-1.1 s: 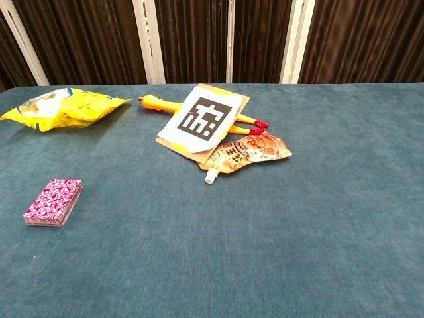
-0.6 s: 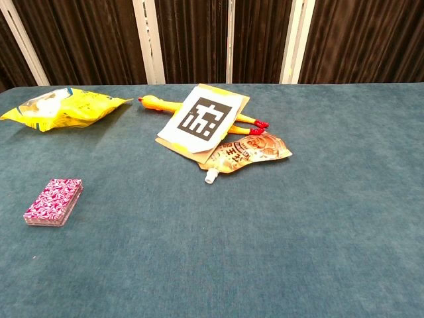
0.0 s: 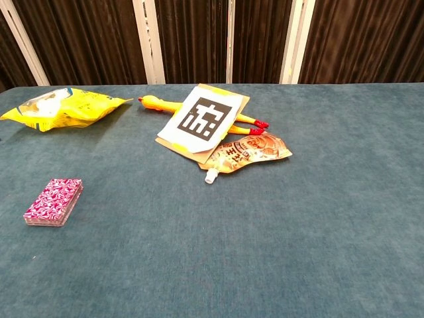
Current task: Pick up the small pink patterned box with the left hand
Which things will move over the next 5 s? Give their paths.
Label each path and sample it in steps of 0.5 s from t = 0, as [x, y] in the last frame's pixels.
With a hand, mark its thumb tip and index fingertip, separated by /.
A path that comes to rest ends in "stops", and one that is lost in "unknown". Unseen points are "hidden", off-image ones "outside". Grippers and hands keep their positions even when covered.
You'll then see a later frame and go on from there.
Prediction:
pink patterned card deck: [54, 202] [54, 202] [55, 202] [62, 197] [85, 185] [113, 196] [120, 202] [118, 194] [112, 179] [87, 184] [108, 221]
left robot hand: outside [3, 229]/[47, 165] [35, 225]/[70, 173] [48, 220]/[76, 174] [71, 210]/[100, 163] [98, 220]/[125, 175] [104, 226]/[131, 180] [100, 217]/[129, 171] [93, 201]/[124, 157] [68, 208]/[101, 162] [84, 246]/[132, 193]

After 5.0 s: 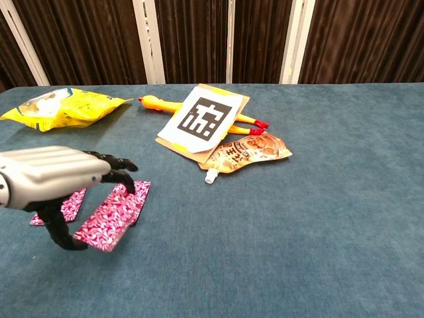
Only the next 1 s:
pink patterned card deck: [108, 221] [129, 252] [140, 251]
left robot hand: [84, 246]/[132, 193] [101, 275]/[152, 227] [102, 277]/[165, 212]

